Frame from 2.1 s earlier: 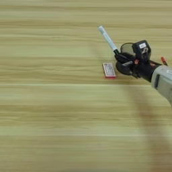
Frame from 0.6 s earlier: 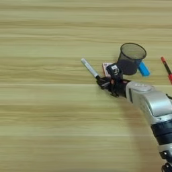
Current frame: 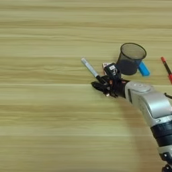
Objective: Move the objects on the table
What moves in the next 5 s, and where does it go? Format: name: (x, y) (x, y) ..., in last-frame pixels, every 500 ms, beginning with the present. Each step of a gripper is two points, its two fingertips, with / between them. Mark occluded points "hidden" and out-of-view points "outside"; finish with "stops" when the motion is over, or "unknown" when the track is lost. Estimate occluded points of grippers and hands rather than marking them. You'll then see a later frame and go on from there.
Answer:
black robot gripper: (91, 83)/(105, 76) (90, 72)/(109, 61) (96, 56)/(117, 49) (121, 42)/(145, 38) (138, 53)/(162, 49) (146, 63)/(169, 59) (141, 70)/(163, 65) (137, 72)/(159, 66) (135, 73)/(157, 66) (133, 74)/(155, 67) (133, 73)/(154, 67)

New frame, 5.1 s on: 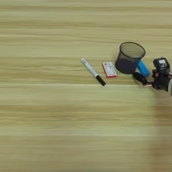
blue stapler: (143, 68) (144, 68) (145, 68) (149, 69) (152, 71) (154, 73) (154, 73) (154, 73) (154, 73) (154, 73) hidden
black robot gripper: (133, 73)/(154, 66) (138, 73)/(152, 69) (143, 74)/(152, 72) (148, 77)/(156, 75) (149, 78)/(158, 76) (150, 80)/(160, 78) (146, 75)/(164, 72) (139, 72)/(163, 67) (133, 73)/(156, 67) (128, 73)/(150, 66) (125, 71)/(146, 63)

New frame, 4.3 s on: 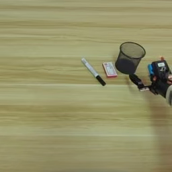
black mesh pen holder: (130, 58) (130, 58) (130, 58) (130, 58) (130, 58) (130, 58) (130, 57) (129, 57) (128, 57) (131, 58) (134, 60)
black robot gripper: (129, 74)/(151, 67) (126, 72)/(148, 64) (123, 69)/(144, 61) (119, 66)/(141, 58) (118, 66)/(139, 57) (118, 64)/(138, 56) (117, 63)/(137, 55) (117, 62)/(136, 55) (116, 61)/(135, 54) (119, 63)/(138, 56) (122, 65)/(142, 58)

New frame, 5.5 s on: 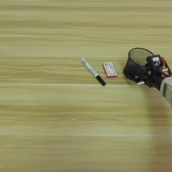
black robot gripper: (127, 70)/(147, 63) (127, 70)/(147, 63) (128, 75)/(148, 67) (129, 80)/(149, 72) (128, 86)/(149, 76) (123, 92)/(144, 78) (113, 89)/(135, 76) (103, 82)/(121, 74) (102, 76)/(120, 70) (99, 76)/(119, 70) (99, 76)/(119, 69)

